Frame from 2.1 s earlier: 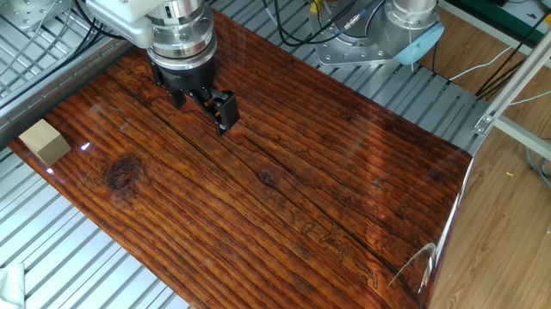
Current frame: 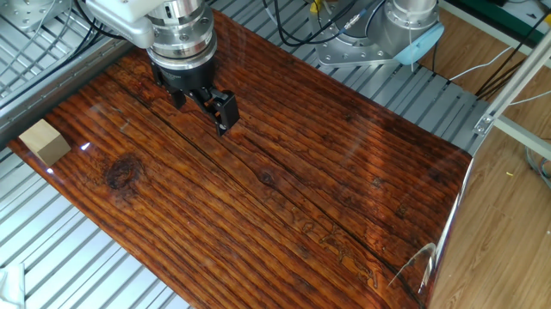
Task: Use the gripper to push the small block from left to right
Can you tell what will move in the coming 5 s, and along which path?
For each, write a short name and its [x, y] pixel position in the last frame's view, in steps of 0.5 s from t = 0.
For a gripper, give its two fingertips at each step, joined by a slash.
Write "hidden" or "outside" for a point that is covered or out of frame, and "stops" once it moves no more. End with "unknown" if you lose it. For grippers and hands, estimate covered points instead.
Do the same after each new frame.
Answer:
gripper: [220, 127]/[183, 102] [205, 120]/[200, 117] [181, 149]/[181, 149] [184, 137]/[184, 137] [186, 127]/[185, 126] [196, 133]/[196, 132] [200, 129]/[200, 129] [201, 133]/[200, 132] [188, 150]/[188, 150] [181, 151]/[181, 151] [151, 148]/[150, 147]

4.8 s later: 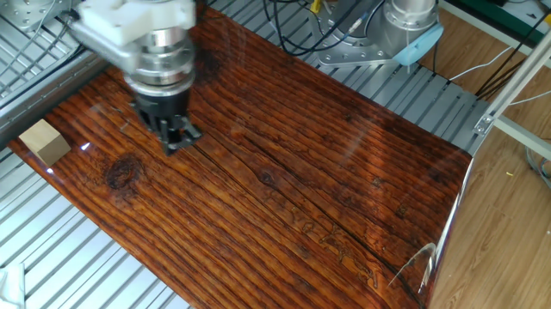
gripper: [172, 150]/[172, 150] [131, 150]/[131, 150] [103, 160]/[103, 159] [106, 162]/[106, 161] [86, 160]/[86, 160] [49, 132]/[49, 131] [25, 109]/[25, 109] [14, 108]/[14, 108] [18, 112]/[18, 112] [23, 115]/[22, 115] [25, 122]/[24, 122]

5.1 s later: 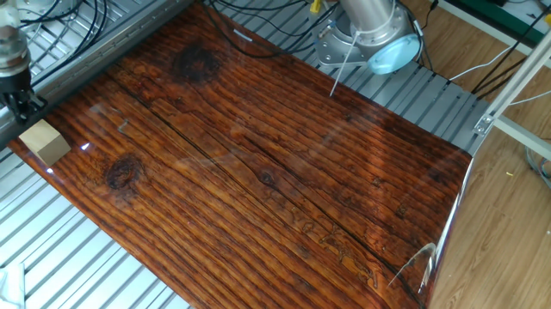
small wooden block: [45, 142] [45, 143] [47, 144] [49, 145] [53, 147] [56, 150] [63, 157] [73, 165] [81, 172] [88, 180] [96, 189]
gripper: [25, 124]/[25, 124] [28, 130]/[28, 130] [33, 134]/[33, 134] [38, 136]/[38, 136] [41, 137]/[41, 137] [42, 142]/[42, 141] [48, 149]/[48, 148] [59, 156]/[58, 156] [67, 163]/[67, 163] [76, 171]/[76, 171] [82, 178]/[82, 178]

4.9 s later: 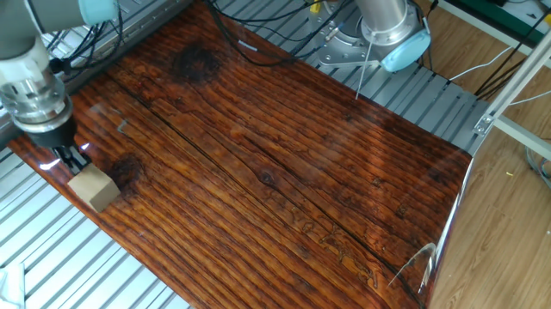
small wooden block: [94, 188] [104, 193] [115, 199] [126, 205] [138, 213] [151, 220] [163, 226] [174, 231] [181, 235] [190, 239] [197, 246]
gripper: [80, 176]/[80, 176] [87, 181]/[87, 180] [98, 185]/[98, 185] [113, 190]/[112, 190] [124, 197]/[124, 197] [138, 204]/[137, 204] [150, 212]/[150, 212] [162, 217]/[162, 216] [171, 218]/[170, 217] [178, 219]/[178, 219] [185, 228]/[185, 228]

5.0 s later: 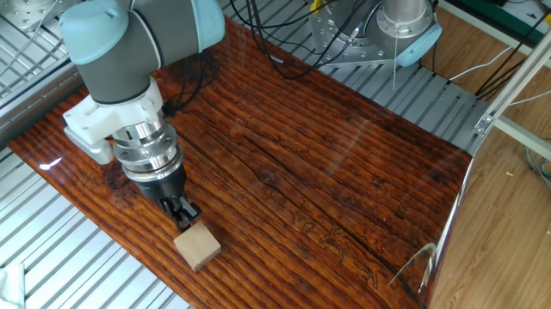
small wooden block: [197, 246] [202, 253] [207, 257] [212, 260] stops
gripper: [185, 228]/[185, 228] [188, 237]/[188, 237] [194, 242]/[193, 242] [198, 243]/[197, 243] [203, 247]/[203, 247] [200, 247]/[200, 247] [170, 222]/[170, 222] [157, 211]/[156, 211] [152, 204]/[151, 203] [155, 203]/[155, 203] [160, 209]/[159, 209]

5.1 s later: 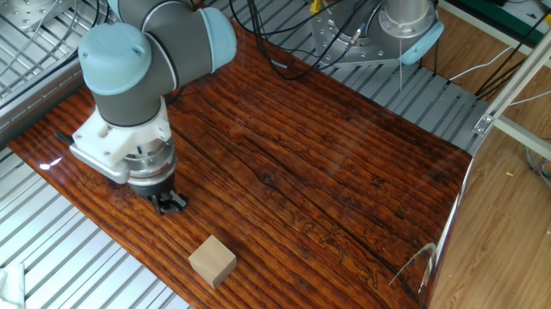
small wooden block: [213, 262] [213, 262] [213, 262] [213, 262] [215, 264] [218, 268] [223, 271] [230, 278] [239, 286] [246, 291] [250, 294]
gripper: [163, 212]/[163, 212] [177, 226]/[176, 226] [193, 239]/[193, 238] [200, 245]/[200, 245] [203, 249]/[203, 249] [207, 252]/[206, 251] [211, 255]/[211, 255] [219, 262]/[219, 261] [227, 267]/[226, 267] [235, 273]/[235, 273] [241, 280]/[240, 279]

